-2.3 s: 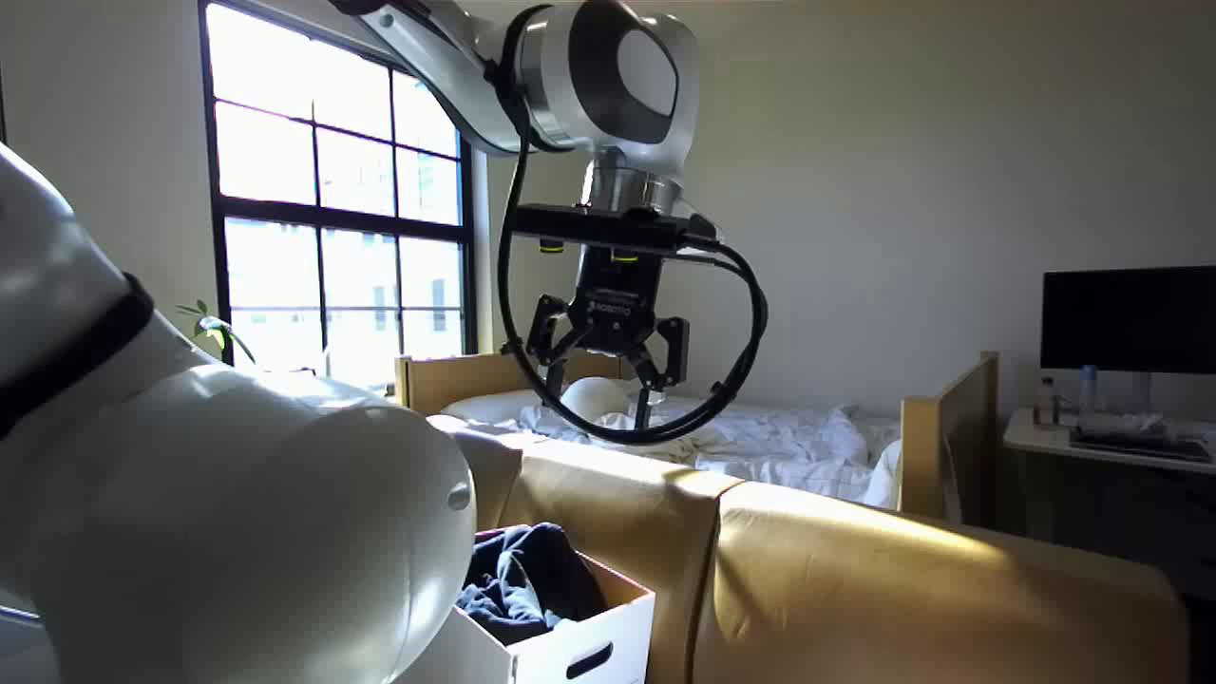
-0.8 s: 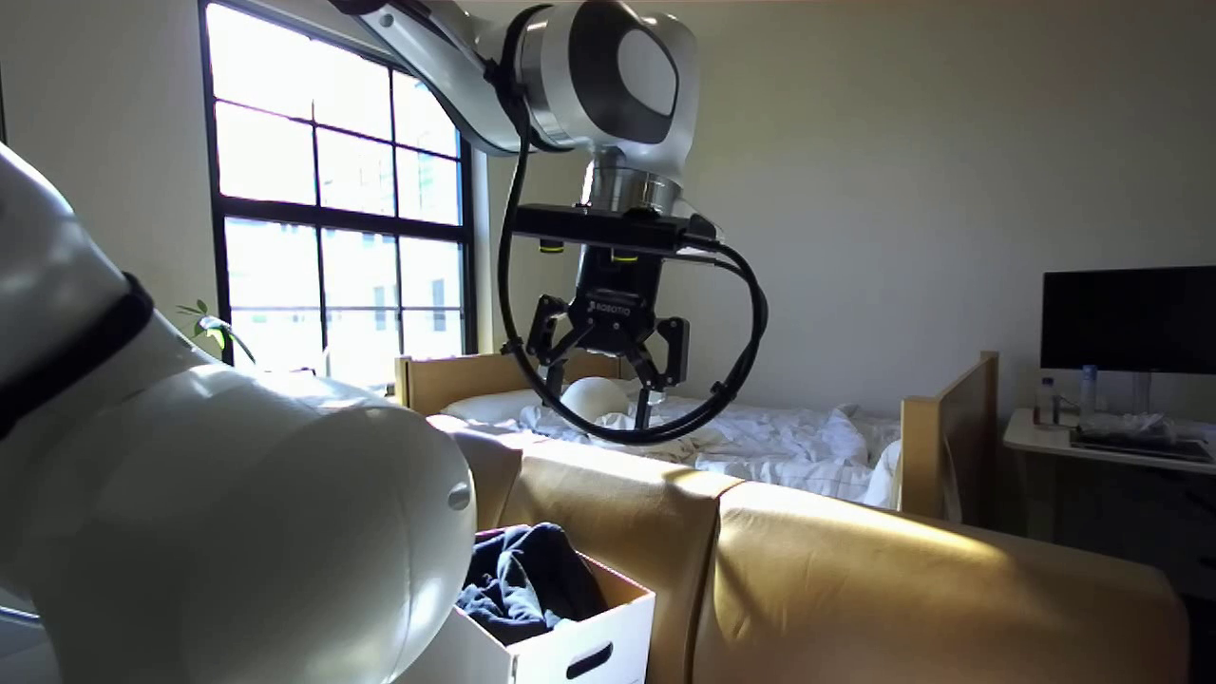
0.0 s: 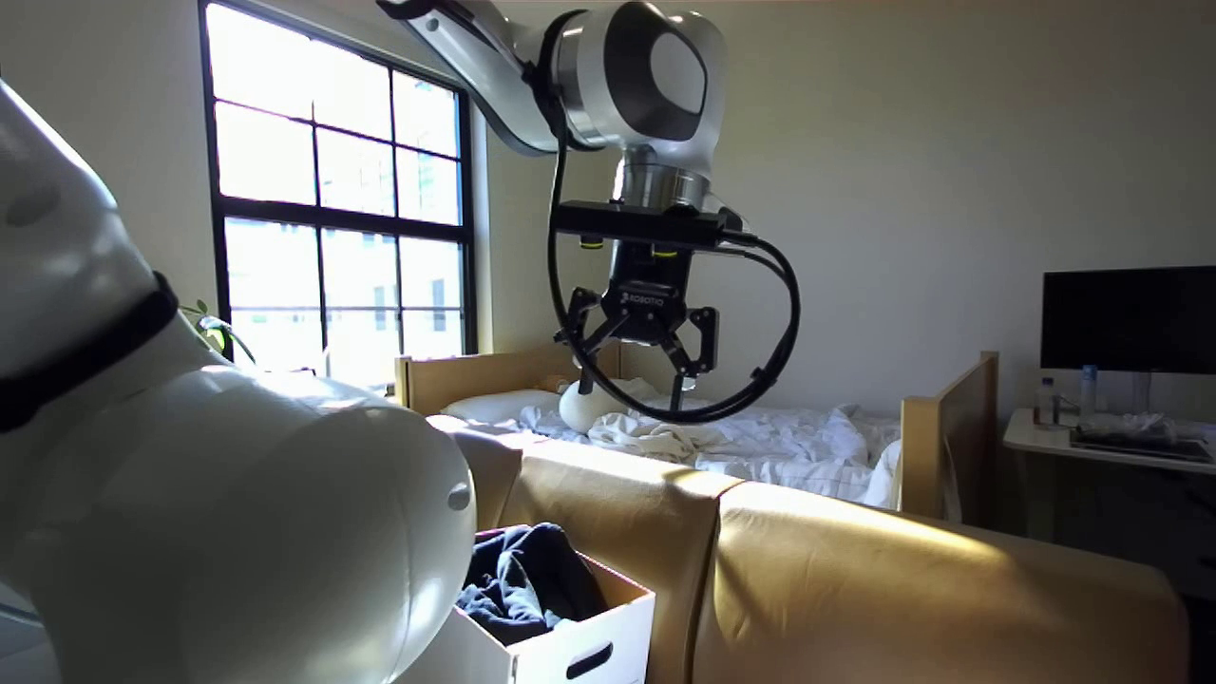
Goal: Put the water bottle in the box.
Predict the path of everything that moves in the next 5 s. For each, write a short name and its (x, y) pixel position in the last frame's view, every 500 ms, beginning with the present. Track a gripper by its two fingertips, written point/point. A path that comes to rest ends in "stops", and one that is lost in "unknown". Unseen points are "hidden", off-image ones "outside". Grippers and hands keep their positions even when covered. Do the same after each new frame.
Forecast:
gripper: (673, 414)/(591, 396) (784, 364)/(694, 353) (1086, 289)/(952, 305) outside outside outside outside outside outside outside outside

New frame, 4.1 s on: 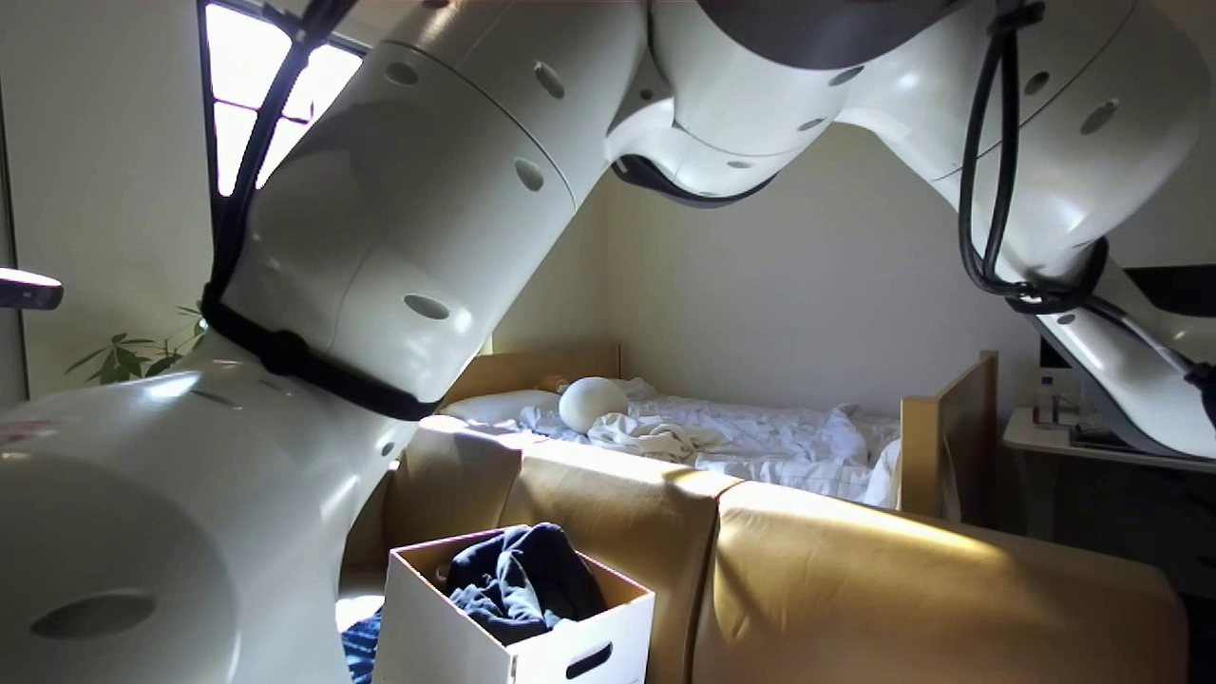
clear water bottle with blue cap: hidden hidden hidden hidden (1030, 534) (903, 471) (795, 460) (748, 470) (726, 493) (712, 526) (692, 547)
gripper: outside outside outside outside (1113, 510)/(1062, 507) (892, 387)/(860, 390) (799, 402)/(772, 403) (764, 417)/(738, 414) (741, 439)/(715, 433) (734, 475)/(709, 470) (714, 499)/(689, 495)

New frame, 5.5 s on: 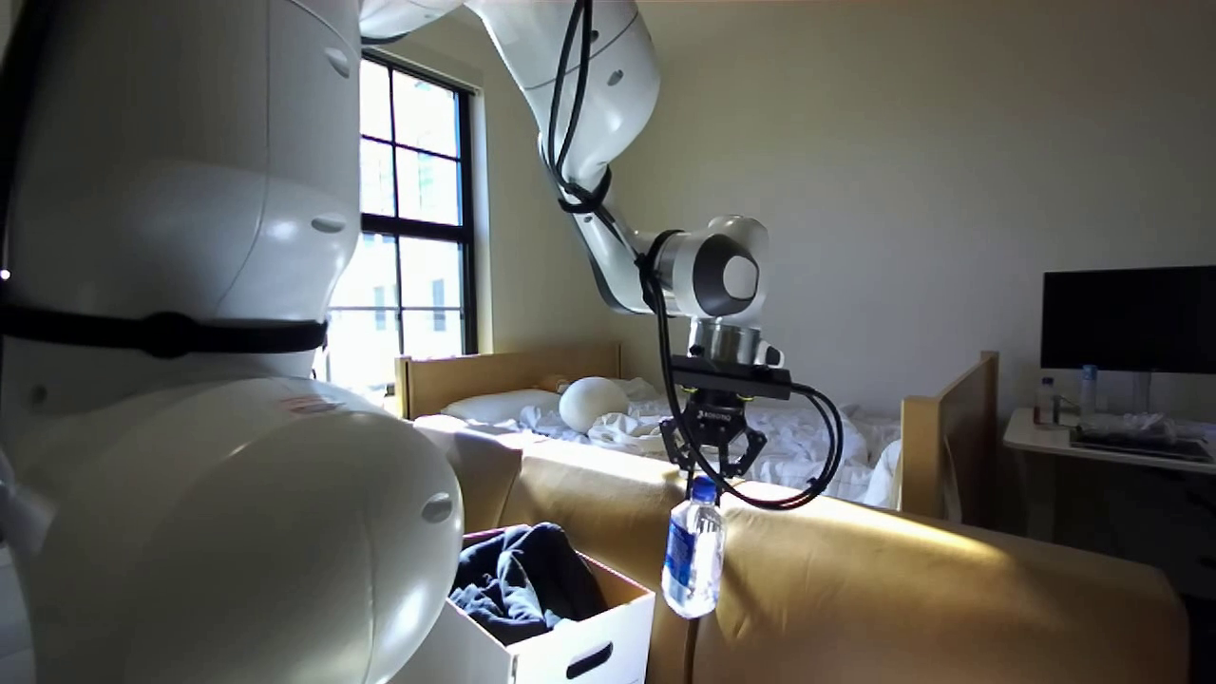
clear water bottle with blue cap: (693, 551) (664, 550) (598, 546) (554, 559) (562, 582) (582, 580) (601, 582) (605, 597) (607, 612) stops
gripper: (715, 504)/(691, 500) (695, 515)/(673, 512) (606, 511)/(589, 507) (572, 519)/(556, 515) (582, 548)/(566, 545) (597, 547)/(581, 546) (616, 537)/(601, 538) (618, 560)/(601, 559) (608, 547)/(576, 546) (637, 504)/(596, 506) (669, 442)/(624, 441)

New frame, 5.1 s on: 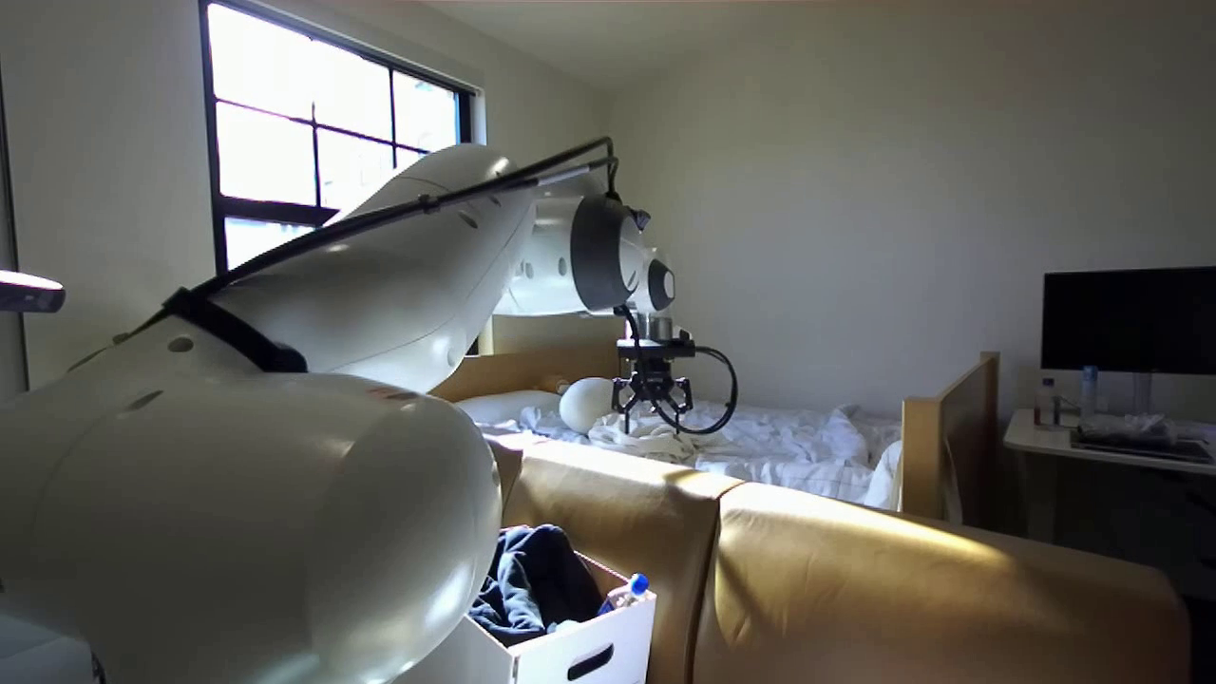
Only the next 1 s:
gripper: (676, 432)/(631, 432) (730, 360)/(683, 364) (773, 318)/(723, 323)

